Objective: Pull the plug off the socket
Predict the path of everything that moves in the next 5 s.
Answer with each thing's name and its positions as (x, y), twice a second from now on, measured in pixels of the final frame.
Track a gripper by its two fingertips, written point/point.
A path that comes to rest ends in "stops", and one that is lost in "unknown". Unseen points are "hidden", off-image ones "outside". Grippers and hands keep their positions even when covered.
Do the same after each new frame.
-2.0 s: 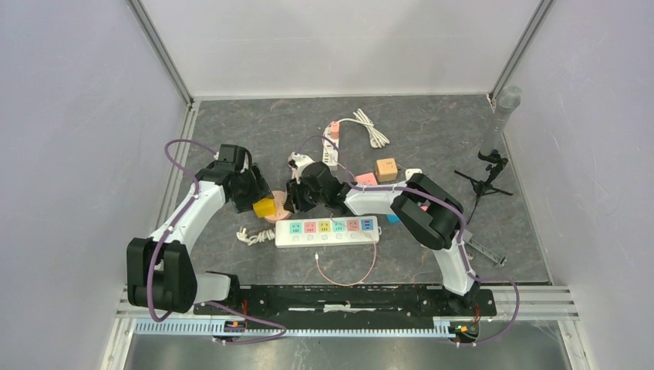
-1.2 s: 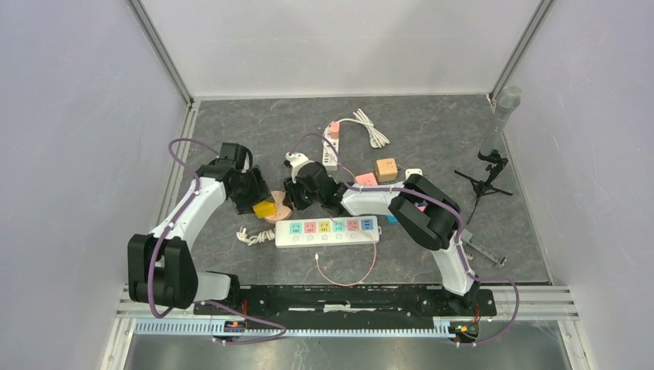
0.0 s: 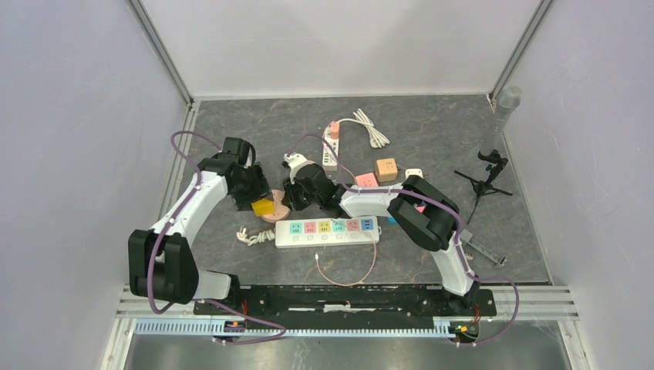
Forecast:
yellow cube plug adapter: (263, 205) (262, 205) (262, 205) (261, 207) (260, 208) (259, 209) (258, 207) (257, 205) (254, 198) (259, 192) (289, 193)
robot's left gripper: (255, 207)/(272, 199) (254, 207)/(272, 199) (252, 208)/(272, 199) (253, 206)/(270, 199) (251, 208)/(269, 201) (252, 209)/(270, 202) (251, 208)/(270, 201) (251, 206)/(270, 201) (256, 200)/(276, 196) (236, 193)/(255, 186) (275, 195)/(291, 188)
robot's right gripper: (285, 203)/(289, 200) (284, 204)/(289, 201) (282, 204)/(287, 200) (282, 204)/(287, 200) (281, 205)/(285, 202) (281, 205)/(284, 203) (280, 204)/(284, 202) (279, 205)/(283, 202) (277, 203)/(281, 201) (282, 200)/(286, 197) (321, 157)/(332, 150)

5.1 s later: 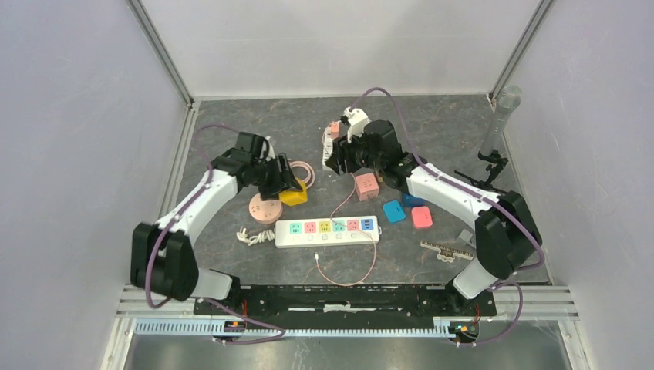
yellow cube plug adapter: (293, 193) (302, 196) stops
small white power strip: (330, 148) (330, 148) (330, 148) (330, 148) (330, 148) (331, 149) (334, 158) (336, 175) stops
robot's left gripper: (286, 196)/(301, 189) (299, 204)/(319, 194) (280, 188)/(305, 178) (269, 188)/(295, 178) (270, 194)/(296, 184) (272, 196)/(297, 186) (286, 188)/(310, 177) (318, 169)/(329, 162) (323, 173)/(329, 170) stops
robot's right gripper: (327, 162)/(339, 155) (343, 175)/(356, 168) (352, 159)/(371, 153) (332, 139)/(354, 134) (325, 124)/(342, 123) (330, 127)/(337, 127) (336, 137)/(342, 137) (332, 156)/(338, 155) (329, 158)/(336, 156) (331, 166)/(339, 162) (325, 160)/(337, 155)

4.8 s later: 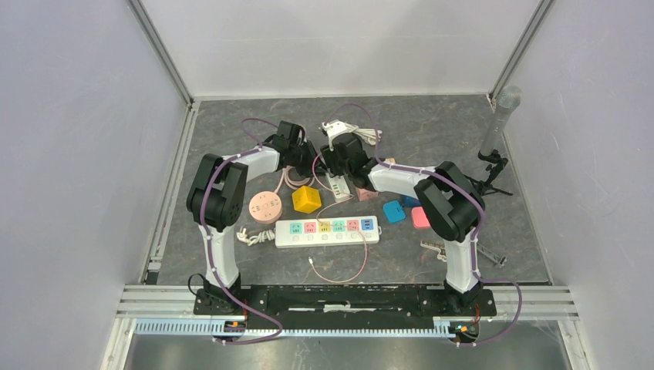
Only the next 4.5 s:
robot's left gripper: (326, 174)/(329, 172) (326, 174)/(329, 172) (326, 174)/(329, 172) (329, 175)/(332, 173) (327, 175)/(332, 172) (294, 164)/(308, 156) (264, 167)/(289, 154) (242, 179)/(269, 166) (208, 191)/(237, 180) (171, 195)/(202, 183)
robot's right gripper: (328, 164)/(339, 159) (324, 160)/(335, 154) (329, 159)/(336, 156) (331, 155)/(337, 152) (332, 146)/(338, 144) (358, 148)/(365, 146) (356, 161)/(369, 157) (359, 153)/(375, 149) (399, 149)/(431, 140) (493, 149)/(536, 153)

